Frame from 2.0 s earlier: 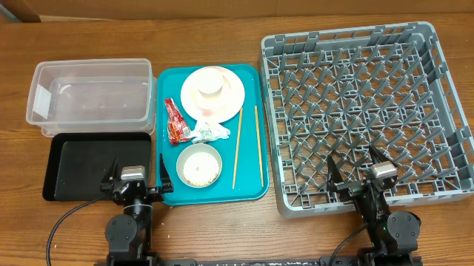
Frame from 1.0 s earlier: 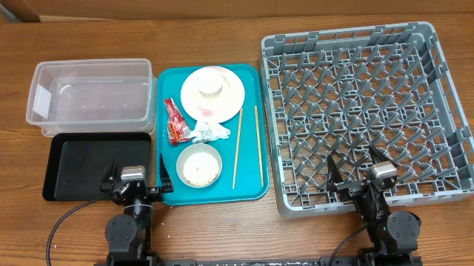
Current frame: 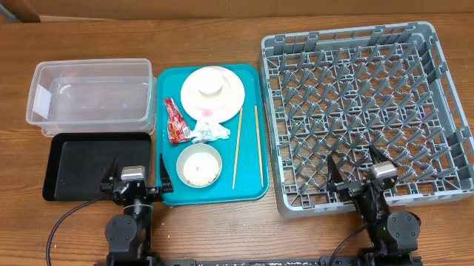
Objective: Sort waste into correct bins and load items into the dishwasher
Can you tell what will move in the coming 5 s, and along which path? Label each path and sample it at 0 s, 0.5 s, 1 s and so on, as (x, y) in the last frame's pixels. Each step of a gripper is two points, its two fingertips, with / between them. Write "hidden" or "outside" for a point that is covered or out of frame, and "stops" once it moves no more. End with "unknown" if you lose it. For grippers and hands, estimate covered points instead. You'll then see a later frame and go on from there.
robot's left gripper: (119, 158)/(160, 155) (119, 158)/(160, 155) (132, 155)/(172, 157) (165, 157)/(185, 158) (168, 157)/(189, 159) (173, 140)/(206, 128) (184, 140)/(203, 131) (188, 125)/(204, 122) (188, 126)/(209, 123) (191, 138)/(211, 135) (193, 138)/(209, 135)

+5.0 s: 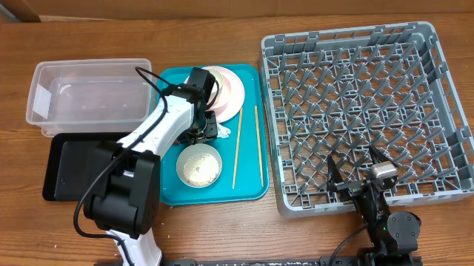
crumpled white napkin: (211, 132) (209, 131) (207, 130) hidden hidden hidden hidden (84, 93) stops
robot's left gripper: (194, 138)/(209, 135) (200, 137)/(202, 137) (196, 119)/(196, 119) (145, 106)/(145, 106) (95, 98)/(96, 98) (86, 107)/(100, 95) (83, 112)/(112, 88) (143, 128)/(151, 123) (172, 129)/(172, 129) (167, 135)/(180, 131) (166, 132)/(182, 127)

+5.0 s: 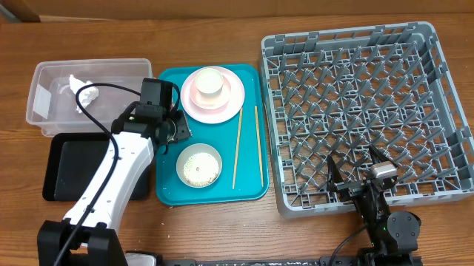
red wrapper: hidden (176, 122) hidden hidden hidden hidden (170, 78) hidden hidden (125, 105) hidden
robot's left gripper: (167, 131)/(183, 126) (162, 131)/(179, 126) (166, 136)/(183, 132) (169, 141)/(184, 137) (174, 139)/(180, 137) (174, 136)/(174, 136) (156, 99)/(156, 99) (108, 99)/(108, 99) (111, 109)/(117, 105) (113, 104)/(131, 92) (184, 135)/(196, 131)

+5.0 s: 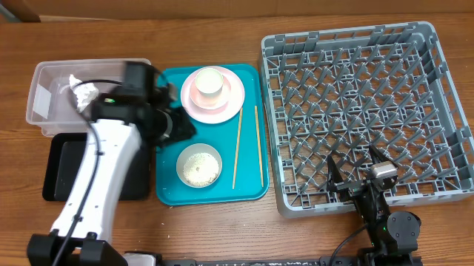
robot's left gripper: (184, 135)/(196, 131) (219, 160)/(231, 159) (224, 164)/(233, 164) (217, 171)/(228, 171) (215, 172)/(226, 172) (216, 168)/(225, 168) (217, 168)/(224, 168) (218, 169)/(223, 168) (218, 169)/(223, 168) (219, 169)/(221, 169) (212, 170)/(218, 170)

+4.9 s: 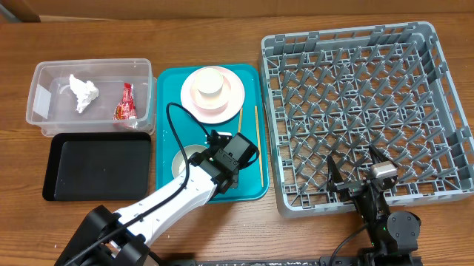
grey bowl: (194, 166) (194, 166) (194, 166) (186, 160) (179, 154) (167, 150) (139, 152) (113, 156) (95, 163) (94, 150) (104, 146)
white rice: (196, 170) (196, 170) (196, 170) (187, 164) (178, 158) (165, 154) (135, 157) (109, 163) (93, 185) (96, 183) (99, 180)
robot's left gripper: (213, 170)/(217, 170) (214, 168)/(218, 169) (215, 168)/(218, 168) (215, 170)/(216, 170) (221, 155)/(222, 155) (185, 140)/(185, 140) (146, 133)/(146, 133) (123, 142)/(123, 142) (92, 153)/(92, 153) (90, 144)/(90, 144) (97, 139)/(97, 139)

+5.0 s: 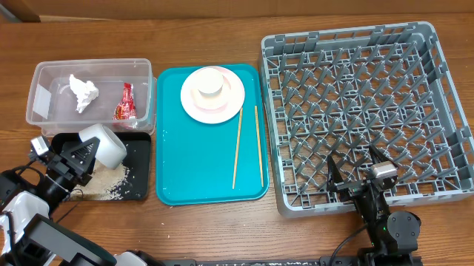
grey bowl: (104, 146) (106, 147) (107, 147) (166, 145) (189, 152) (196, 154) (193, 154) stops
robot's left gripper: (97, 139)/(97, 139) (97, 139)/(97, 139) (99, 138)/(99, 138) (162, 133)/(162, 133) (193, 141)/(193, 141) (216, 147)/(216, 147) (213, 150)/(213, 150) (204, 153)/(214, 150) (202, 126)/(216, 124) (186, 111)/(222, 105) (186, 111)/(222, 105)

